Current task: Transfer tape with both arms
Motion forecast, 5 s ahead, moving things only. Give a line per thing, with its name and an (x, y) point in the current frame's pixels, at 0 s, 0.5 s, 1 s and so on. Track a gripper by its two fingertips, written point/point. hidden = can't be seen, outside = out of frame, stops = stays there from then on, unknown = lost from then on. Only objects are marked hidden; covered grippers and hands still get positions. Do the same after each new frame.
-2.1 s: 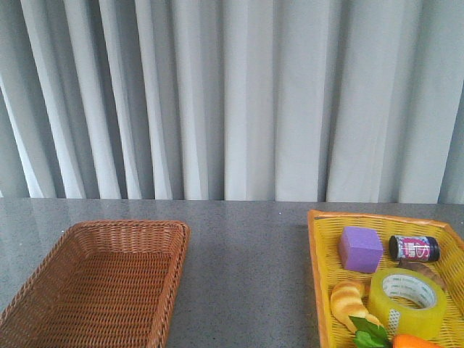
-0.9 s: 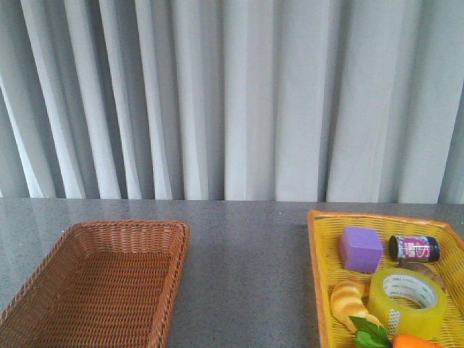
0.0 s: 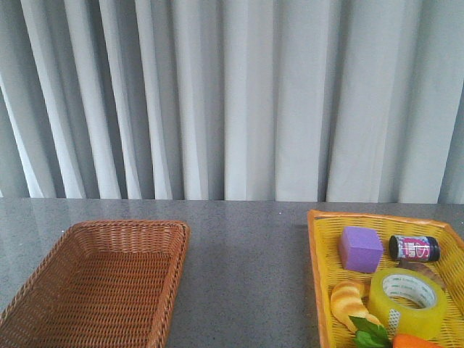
yellow tape roll: (407, 303) (407, 303) (407, 303) (407, 303) (407, 303) (407, 303) (407, 303) (407, 303) (406, 302) (375, 258) (316, 216)
robot's left gripper: outside outside outside outside (34, 237)/(70, 237) (35, 242)/(73, 242) (31, 246)/(69, 247) stops
robot's right gripper: outside outside outside (455, 236)/outside (445, 260)/outside (436, 258)/outside (415, 286)/(456, 288) (422, 300)/(460, 303) (428, 301)/(442, 303) (435, 270)/(449, 271) (320, 195)/(331, 192)

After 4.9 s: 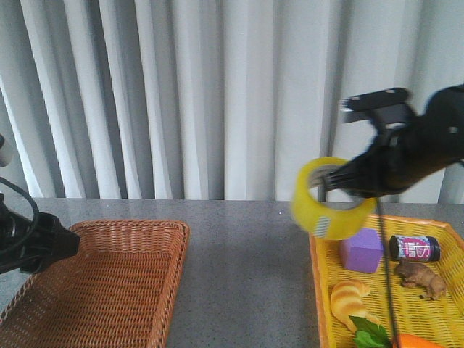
yellow tape roll: (333, 199) (254, 280) (246, 309) (246, 310) (246, 311) (246, 312) (246, 312) (246, 312) (246, 314) (244, 316) (233, 305)
robot's left gripper: (31, 244)/(68, 246) (29, 244)/(66, 246) (29, 244)/(66, 246) (29, 244)/(66, 246) (29, 244)/(66, 246) (70, 235)/(105, 243) (171, 219)/(201, 231) (225, 254)/(250, 266) (216, 285)/(241, 298) (218, 303)/(239, 314) (223, 303)/(233, 308)
robot's right gripper: (351, 187)/(363, 185) (270, 266)/(280, 262) (262, 293)/(272, 289) (248, 264)/(273, 254) (331, 144)/(357, 138) (440, 116)/(440, 116) (436, 118)/(436, 118) stops

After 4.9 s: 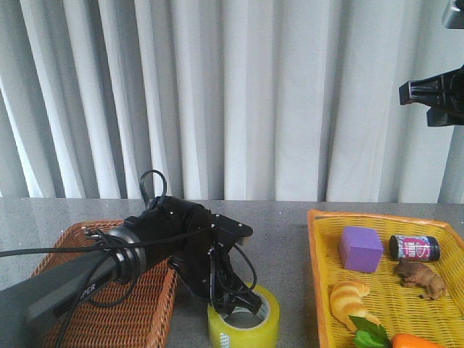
yellow tape roll: (244, 318) (195, 257) (147, 196) (131, 213) (124, 251) (117, 289) (116, 298) stops
robot's left gripper: (223, 305)/(233, 310) (224, 233)/(234, 238) (139, 177)/(150, 183) (78, 222)/(90, 224) (88, 270)/(99, 272) (91, 282)/(102, 284) (86, 288)/(104, 291) (89, 256)/(113, 258) (58, 124)/(59, 124) outside outside

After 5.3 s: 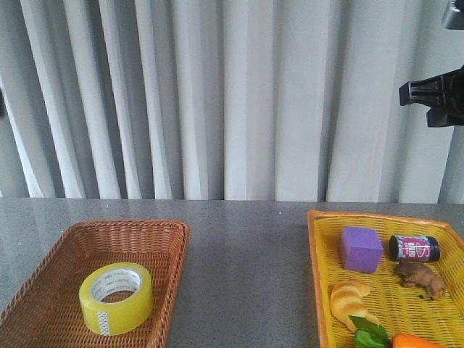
robot's right gripper: (435, 118)/(435, 118) (435, 118)/(435, 118) (435, 118)/(435, 118) (435, 118)/(435, 118) (435, 118)/(435, 118) (435, 119)/(435, 119) (441, 124)/(441, 124) outside outside outside outside

